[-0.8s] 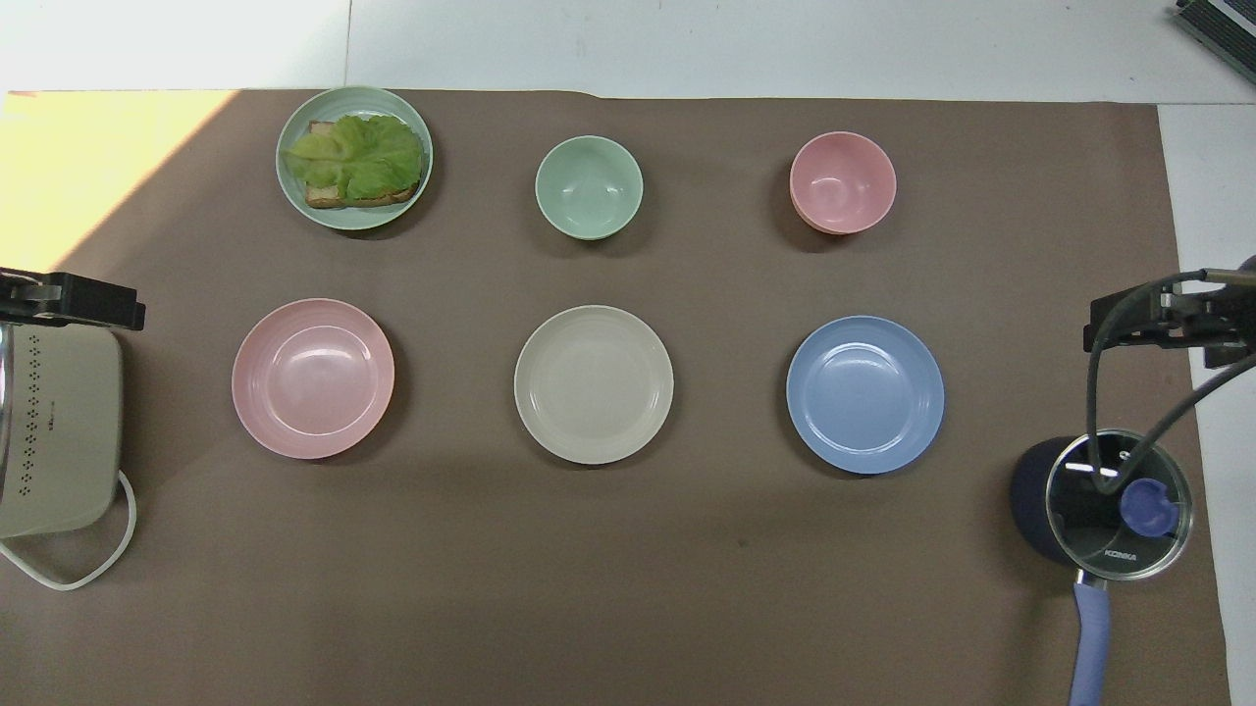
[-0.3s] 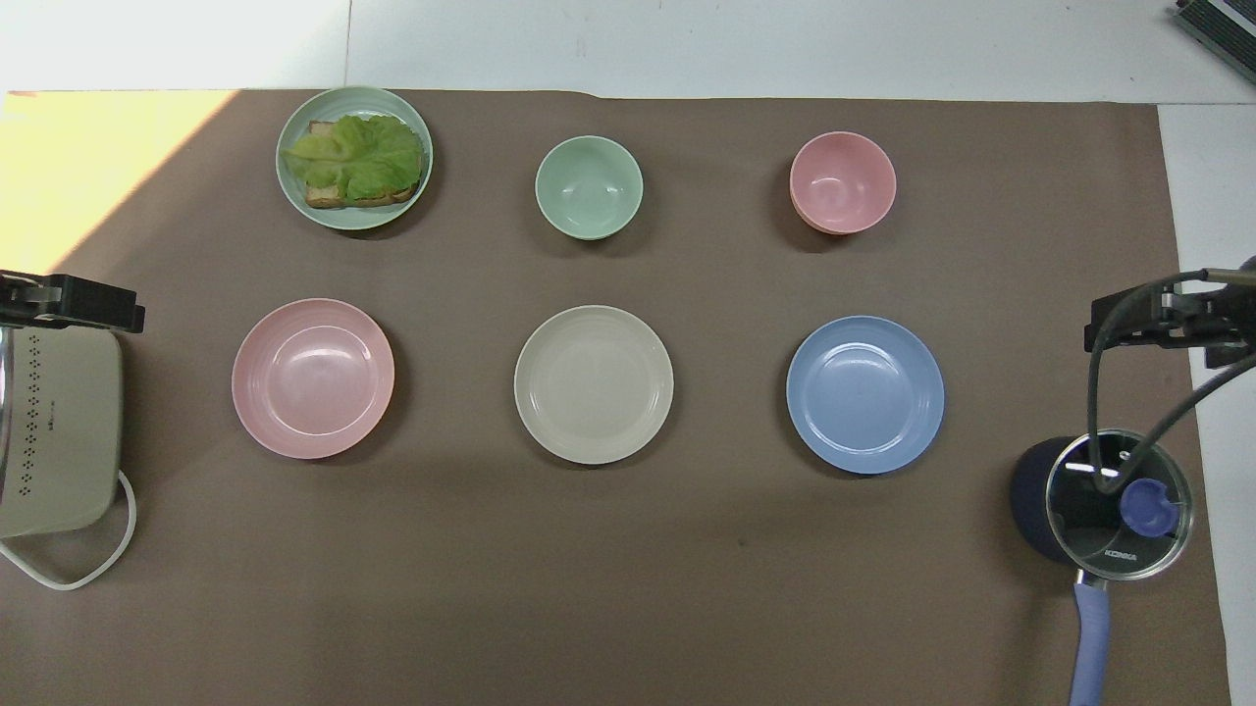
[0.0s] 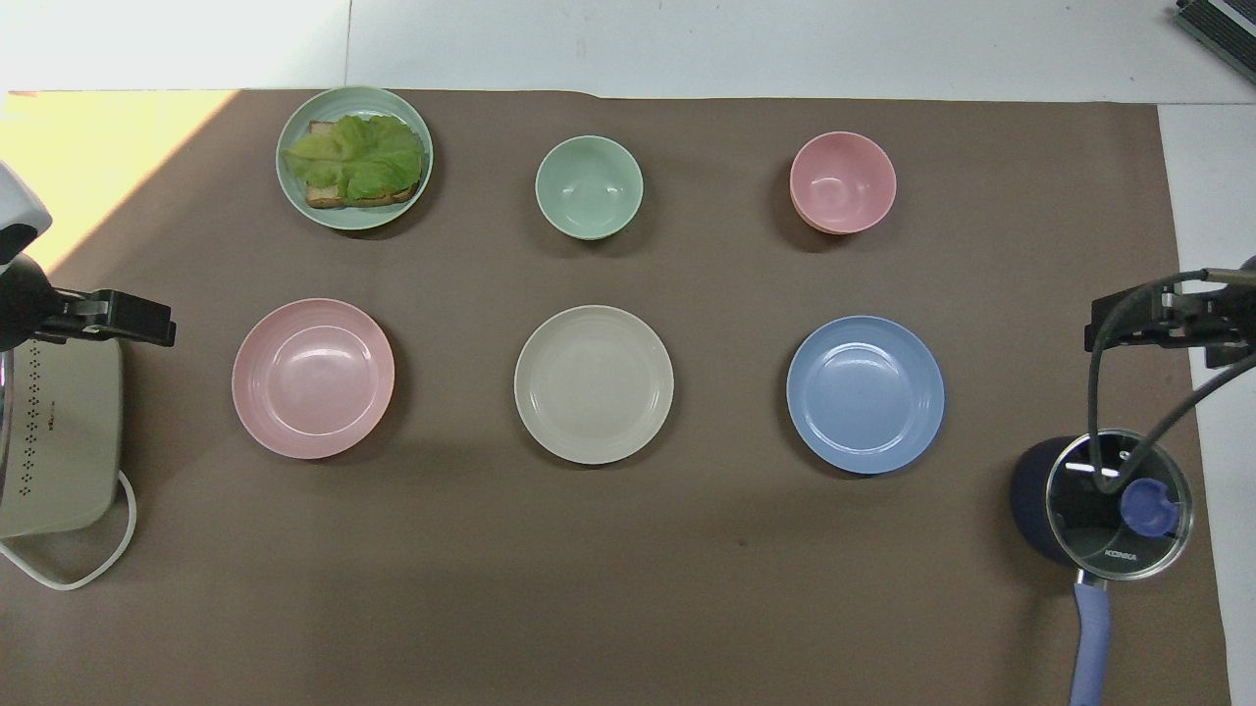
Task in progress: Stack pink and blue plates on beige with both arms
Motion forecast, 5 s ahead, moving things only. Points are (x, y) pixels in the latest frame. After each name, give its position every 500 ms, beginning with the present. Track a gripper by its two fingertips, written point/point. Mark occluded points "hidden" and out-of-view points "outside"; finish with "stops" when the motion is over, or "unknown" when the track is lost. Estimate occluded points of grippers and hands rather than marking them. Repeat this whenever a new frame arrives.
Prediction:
pink plate: (312, 378) (312, 378) (312, 378) (312, 378) (312, 378) (315, 390) (394, 390) (533, 384) (585, 385) stops
robot's left gripper: (164, 332)/(62, 331) (217, 360)/(137, 365) (259, 375)/(187, 383) (263, 393)/(201, 402) (262, 403)/(212, 415) (240, 415)/(236, 417) (253, 402)/(250, 403) (485, 410)/(481, 411) (514, 397)/(480, 409) (365, 335)/(286, 356) (173, 297)/(69, 315)
robot's right gripper: (1217, 353)/(1101, 338) (1217, 353)/(1101, 338) (1217, 353)/(1101, 338) (1217, 353)/(1102, 338) (1217, 353)/(1102, 338) (1217, 353)/(1102, 338) (1217, 353)/(1102, 338) (1217, 353)/(1102, 338) (1217, 353)/(1102, 338) (1208, 328)/(1096, 313) (1098, 332)/(1010, 318)

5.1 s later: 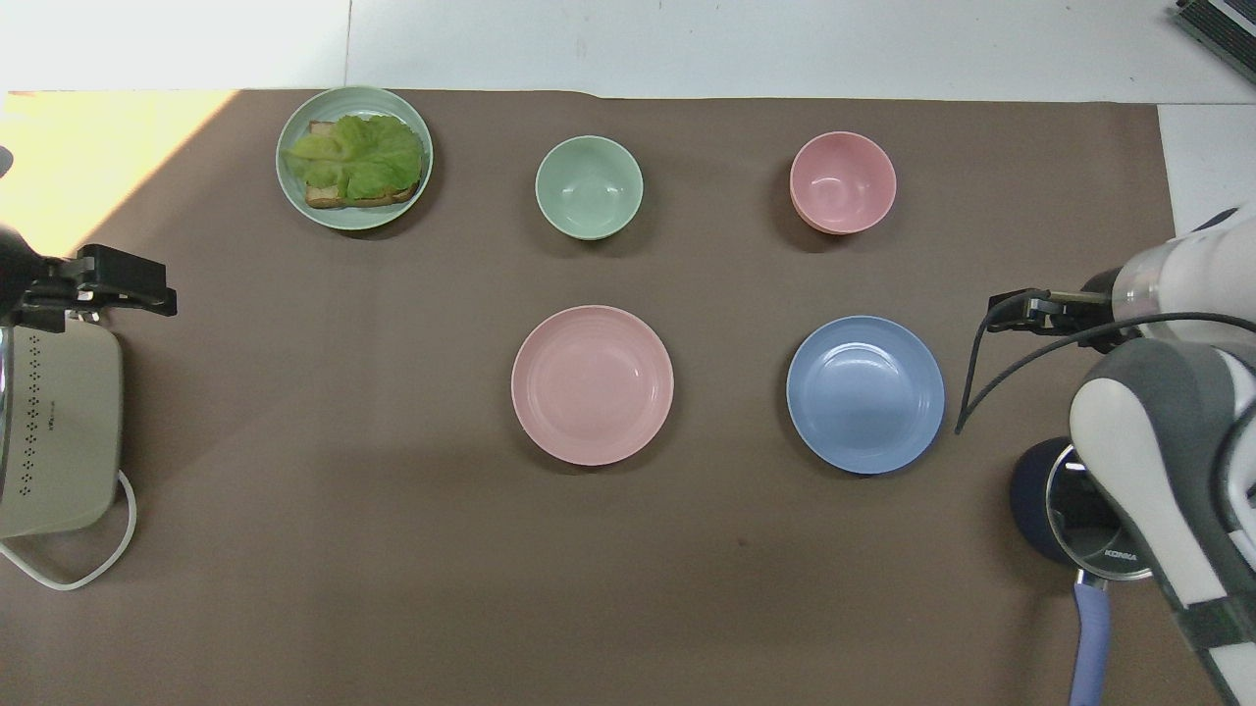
blue plate: (866, 394) (866, 394) (866, 394) (855, 378) (796, 342) (678, 343) (603, 370) (590, 380) stops
robot's left gripper: (162, 302)/(56, 319) (158, 307)/(49, 322) (158, 307)/(49, 322) (158, 307)/(48, 322) (139, 306)/(29, 324) (138, 316)/(29, 334) (129, 326)/(20, 345) stops
robot's right gripper: (1081, 335)/(996, 322) (1007, 362)/(941, 351) (962, 388)/(915, 381) (931, 386)/(928, 385) (916, 349)/(913, 349) (756, 364)/(753, 363) (668, 401)/(662, 398) (700, 397)/(648, 376) (844, 360)/(773, 335) (1096, 346)/(1004, 320) (1224, 366)/(1109, 344)

